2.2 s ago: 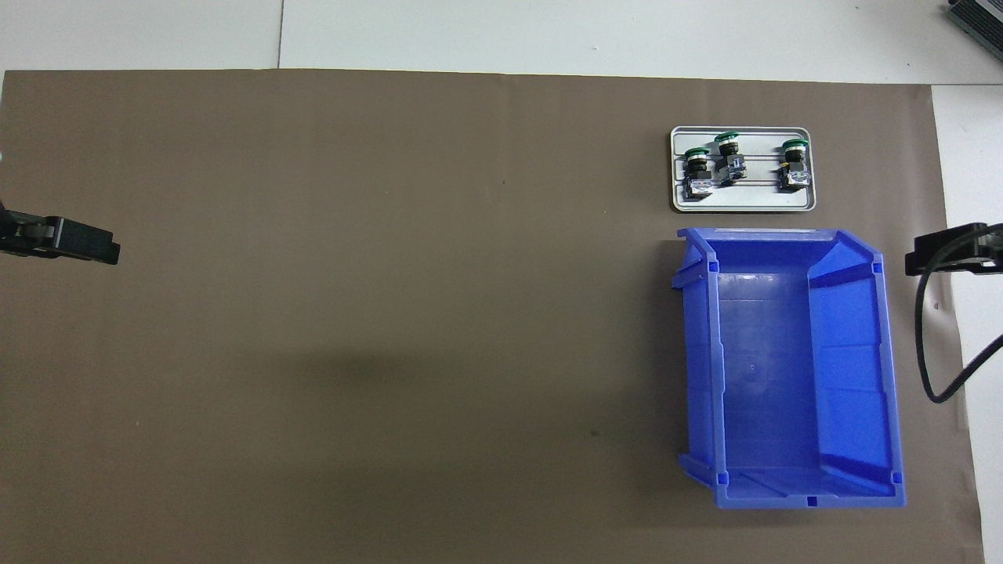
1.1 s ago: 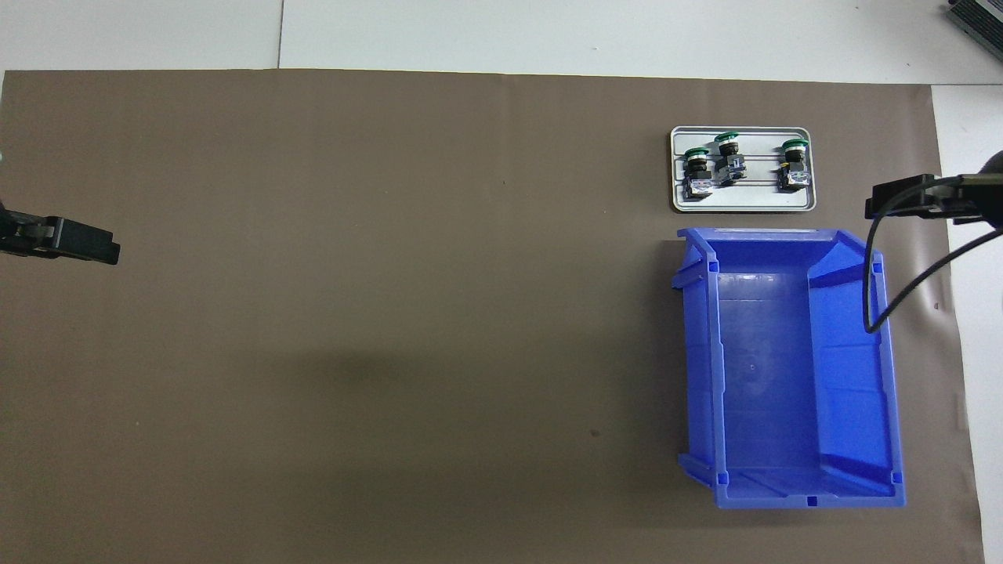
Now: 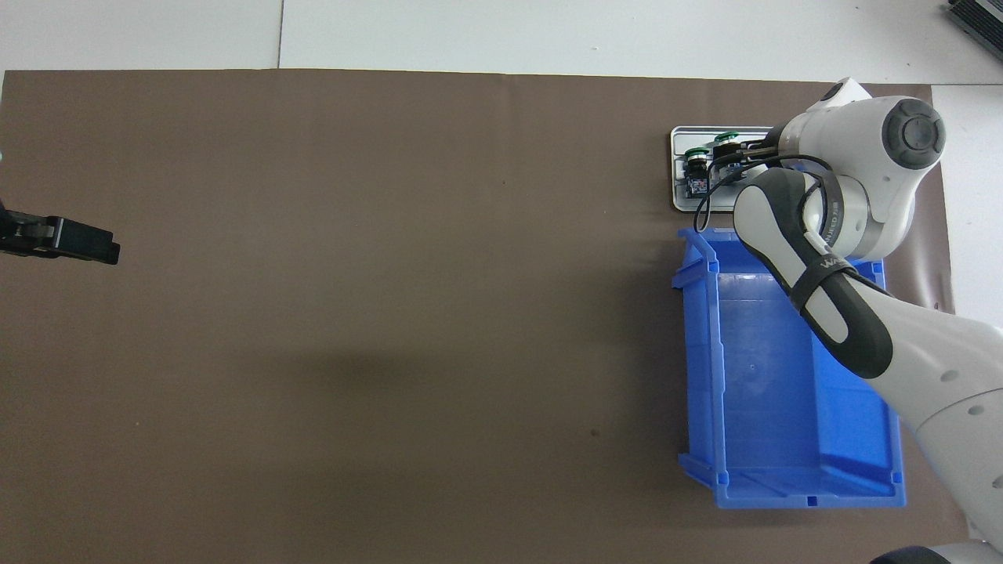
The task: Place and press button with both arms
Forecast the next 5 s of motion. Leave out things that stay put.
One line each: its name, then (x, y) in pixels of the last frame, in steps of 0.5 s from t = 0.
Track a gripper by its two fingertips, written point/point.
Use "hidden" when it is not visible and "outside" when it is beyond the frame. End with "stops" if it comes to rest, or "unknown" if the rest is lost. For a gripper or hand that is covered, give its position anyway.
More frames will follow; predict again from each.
green push button: (730, 158) (731, 158) (738, 143) (755, 103) (735, 91) hidden (457, 263) (437, 272) (417, 282) (400, 290) (400, 290)
robot's left gripper: (108, 253)/(22, 246) (108, 253)/(22, 246) (108, 253)/(22, 246) (108, 253)/(22, 246) (108, 253)/(22, 246) (108, 253)/(22, 246) (108, 253)/(22, 246) (108, 253)/(22, 246) (108, 253)/(22, 246) (120, 252)/(35, 243) (172, 235)/(94, 205)
robot's right gripper: (773, 150)/(721, 155) (770, 159)/(721, 165) (750, 165)/(729, 168) (765, 122)/(744, 120) (713, 109)/(698, 91) (547, 184)/(542, 161) (432, 276)/(432, 256) (397, 283)/(398, 263) (392, 294)/(393, 275) (395, 300)/(392, 258) (503, 226)/(478, 162)

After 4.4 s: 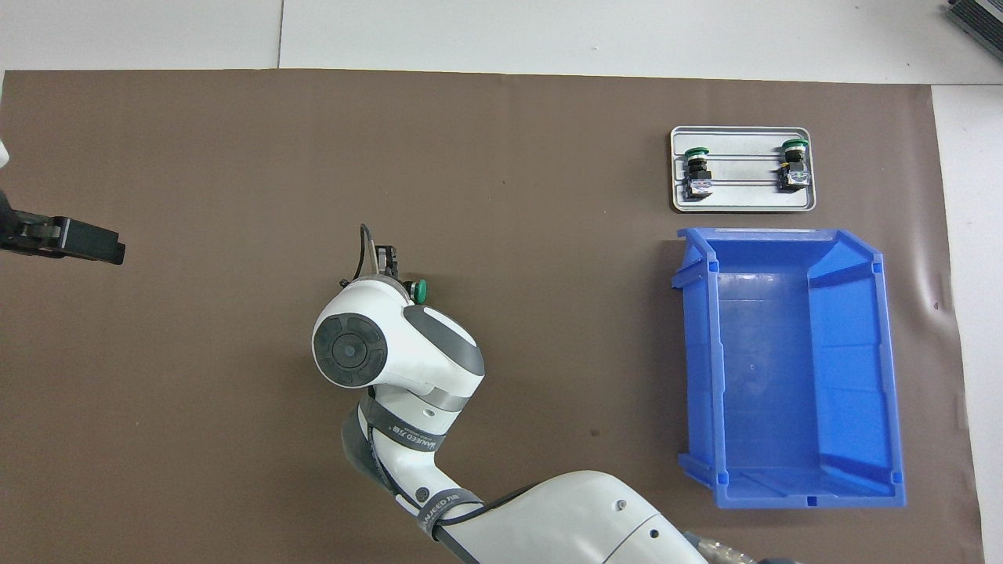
green push button: (400, 290) (400, 290) (400, 290) (400, 290) (400, 290) hidden hidden hidden hidden (386, 240) (371, 238)
robot's left gripper: (113, 252)/(28, 245) (162, 237)/(81, 212) (241, 239)/(182, 184) (304, 285)/(281, 217) (391, 306)/(382, 246) (417, 306)/(410, 256) (424, 314)/(418, 268) (415, 298)/(412, 277) (415, 270)/(409, 249) (396, 239)/(387, 218) (372, 233)/(363, 213)
robot's right gripper: (394, 301)/(393, 265) (478, 234)/(457, 170) (673, 190)/(626, 137) (915, 196)/(838, 162) outside/(951, 241) outside/(918, 270) (994, 285)/(900, 268) (986, 281)/(892, 265) (979, 282)/(885, 268) (982, 288)/(888, 278) (977, 294)/(883, 283)

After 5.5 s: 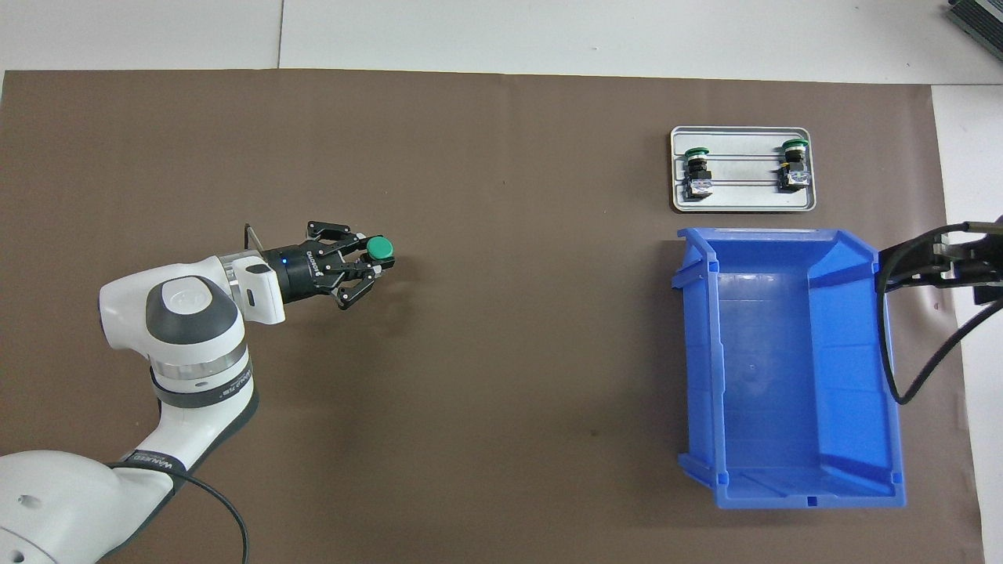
green push button: (378, 251) (379, 285) (381, 309) (375, 313) stops
robot's left gripper: (388, 256)/(379, 238) (390, 288)/(381, 268) (392, 314)/(382, 293) (387, 320)/(376, 298) (378, 325)/(360, 289) (353, 331)/(336, 295) (306, 328)/(292, 292) (260, 311)/(251, 278) (235, 259)/(229, 246) (244, 236)/(244, 236) (289, 241)/(288, 240)

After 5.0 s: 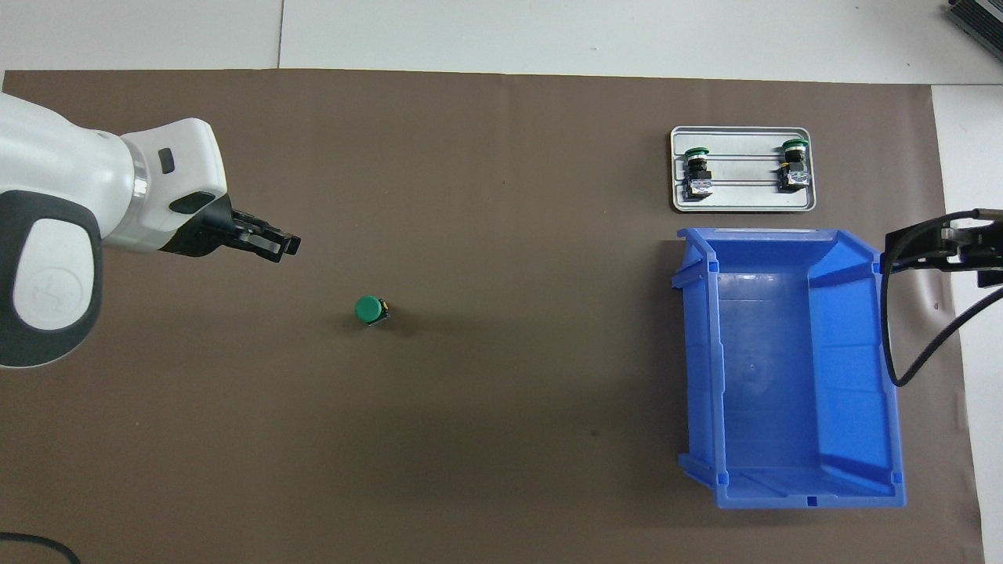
robot's left gripper: (296, 244)/(296, 244) (333, 282)/(332, 282) (355, 298)/(355, 297) (366, 299)/(365, 299) (342, 282)/(339, 281) (250, 259)/(195, 251) (126, 233)/(37, 228) (116, 258)/(30, 251) (110, 266)/(23, 259) stops
robot's right gripper: (981, 276)/(889, 264) (981, 274)/(889, 263) (982, 270)/(889, 259) (982, 270)/(889, 259) (982, 270)/(889, 259) (982, 270)/(889, 259) (965, 263)/(876, 251) stops

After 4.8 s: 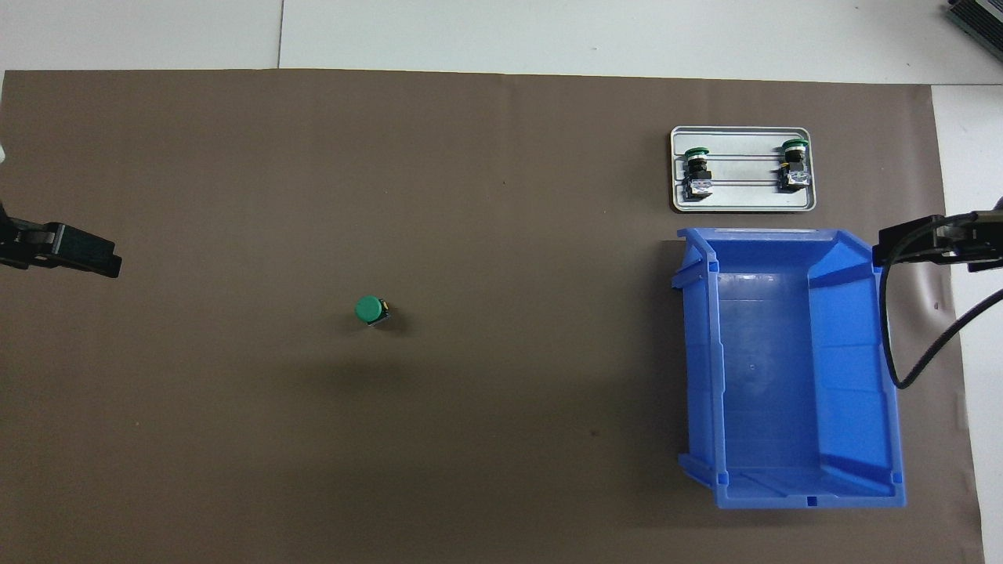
green push button: (371, 310) (371, 310) (371, 310) (371, 310) hidden hidden hidden hidden (568, 229) (730, 255) (774, 296)
robot's right gripper: (971, 260)/(881, 256) (865, 257)/(778, 244) (548, 279)/(490, 243) (426, 309)/(384, 264) (392, 312)/(354, 267) (394, 329)/(356, 286) (385, 319)/(367, 298) (415, 280)/(399, 264) (580, 226)/(557, 212) (745, 257)/(720, 250) (782, 295)/(760, 291)

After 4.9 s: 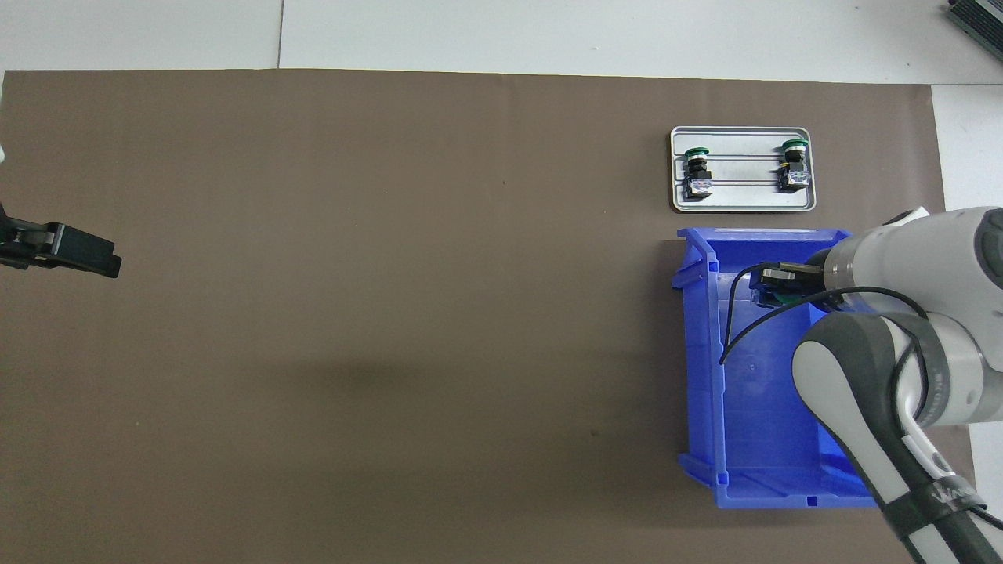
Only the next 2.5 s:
robot's right gripper: (785, 291)/(762, 287) (780, 302)/(759, 298) (789, 302)/(748, 295) (855, 255)/(789, 244) outside/(917, 242) (998, 259)/(906, 245)

